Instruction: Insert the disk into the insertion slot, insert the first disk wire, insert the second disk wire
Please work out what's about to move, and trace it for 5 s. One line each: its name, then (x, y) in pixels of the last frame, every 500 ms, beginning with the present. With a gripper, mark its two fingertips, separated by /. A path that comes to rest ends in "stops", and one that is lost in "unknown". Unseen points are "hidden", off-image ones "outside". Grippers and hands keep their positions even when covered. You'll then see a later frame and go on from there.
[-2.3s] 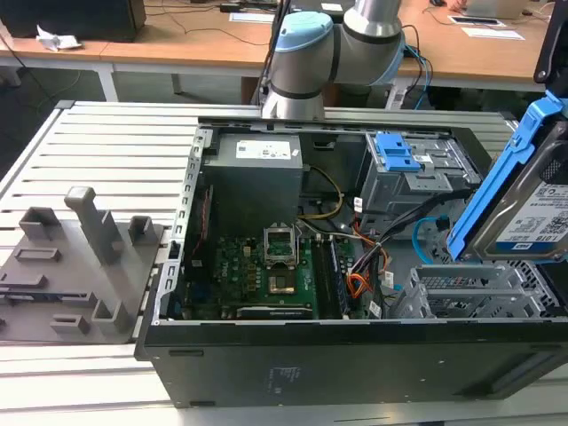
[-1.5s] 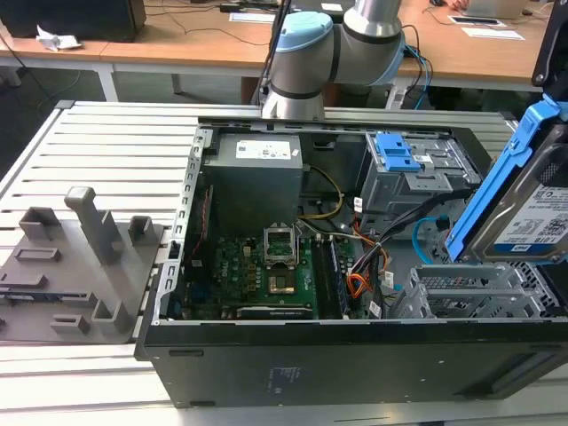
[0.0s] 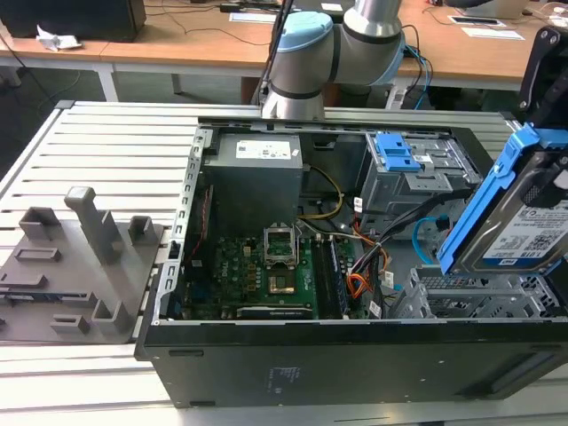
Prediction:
hard disk in blue caddy: (532, 205) (528, 209) (523, 214) (518, 218) (513, 223) (508, 227) (504, 231) (499, 235) (495, 239) (491, 243) (487, 247)
gripper: (516, 178)/(534, 201) (511, 185)/(528, 209) (506, 191)/(523, 215) (501, 192)/(517, 214) (496, 196)/(511, 219) (492, 200)/(507, 223) (489, 204)/(503, 227) (484, 212)/(497, 234) (481, 216)/(494, 239) (478, 220)/(491, 242) (474, 226)/(487, 248)

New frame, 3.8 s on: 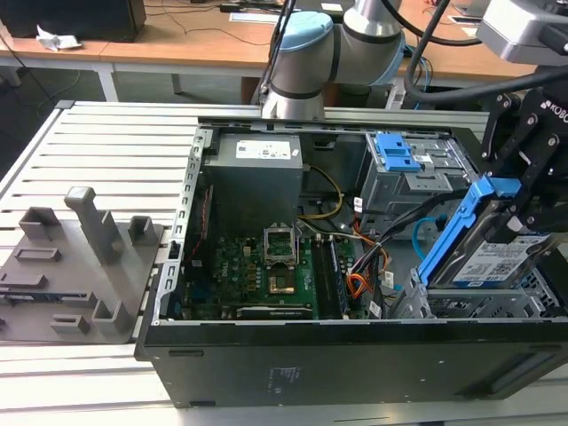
hard disk in blue caddy: (496, 238) (492, 242) (489, 245) (485, 249) (483, 251) (472, 272) (461, 292) stops
gripper: (482, 215)/(495, 237) (479, 218)/(493, 241) (476, 224)/(489, 246) (473, 228)/(485, 250) (472, 230)/(484, 252) (472, 230)/(484, 252) (470, 224)/(488, 257) (469, 224)/(488, 257) (469, 224)/(488, 257) (473, 232)/(483, 250) (477, 241)/(478, 241)

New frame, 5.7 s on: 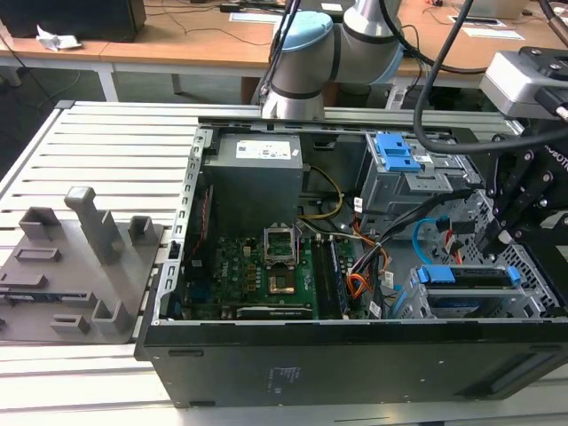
gripper: (488, 247)/(488, 248) (486, 256)/(486, 256) (486, 257)/(486, 258) (486, 257)/(486, 258) (486, 257)/(486, 258) (481, 249)/(491, 267) (481, 246)/(493, 267) (487, 238)/(499, 259) (484, 233)/(496, 254) stops

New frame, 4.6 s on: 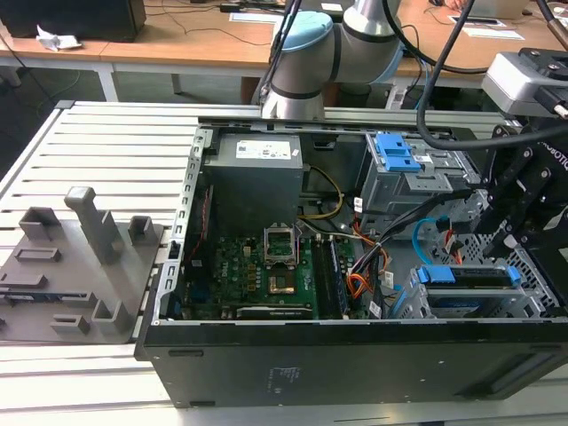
gripper: (483, 231)/(495, 252) (483, 231)/(495, 251) (482, 230)/(494, 251) (474, 216)/(485, 235) (468, 206)/(479, 224) (462, 204)/(472, 221) (458, 211)/(468, 228) (457, 216)/(466, 233) (457, 218)/(465, 231) (460, 222)/(462, 227) (462, 222)/(464, 226)

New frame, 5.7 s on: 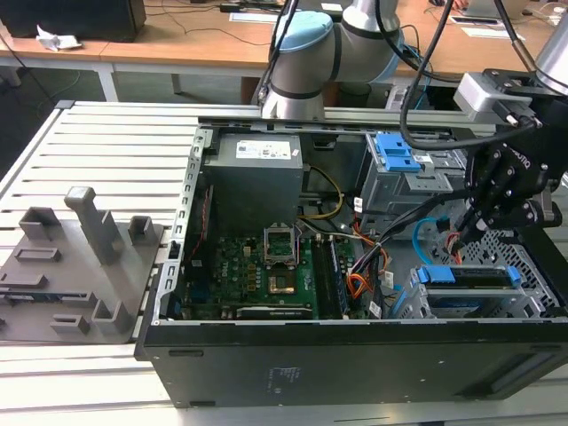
red and orange power cable with black plug: (459, 243) (466, 251) (472, 259) (475, 264) (476, 266) (475, 263) stops
gripper: (469, 232)/(471, 236) (476, 245)/(478, 249) (484, 260)/(487, 265) (490, 270)/(493, 276) (488, 266)/(490, 271) (486, 264)/(489, 269) stops

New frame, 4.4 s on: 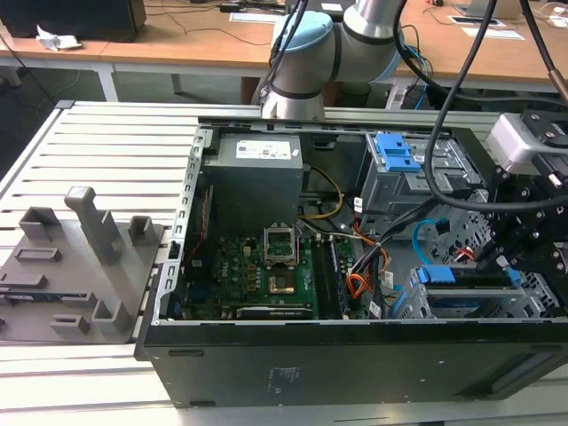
gripper: (486, 260)/(489, 265) (487, 260)/(490, 265) (487, 261)/(489, 266) (486, 263)/(489, 268) (486, 264)/(488, 269) (484, 261)/(490, 272) (491, 253)/(496, 264) (498, 244)/(504, 254) (506, 234)/(512, 245) (507, 232)/(514, 243) (511, 237)/(511, 237)

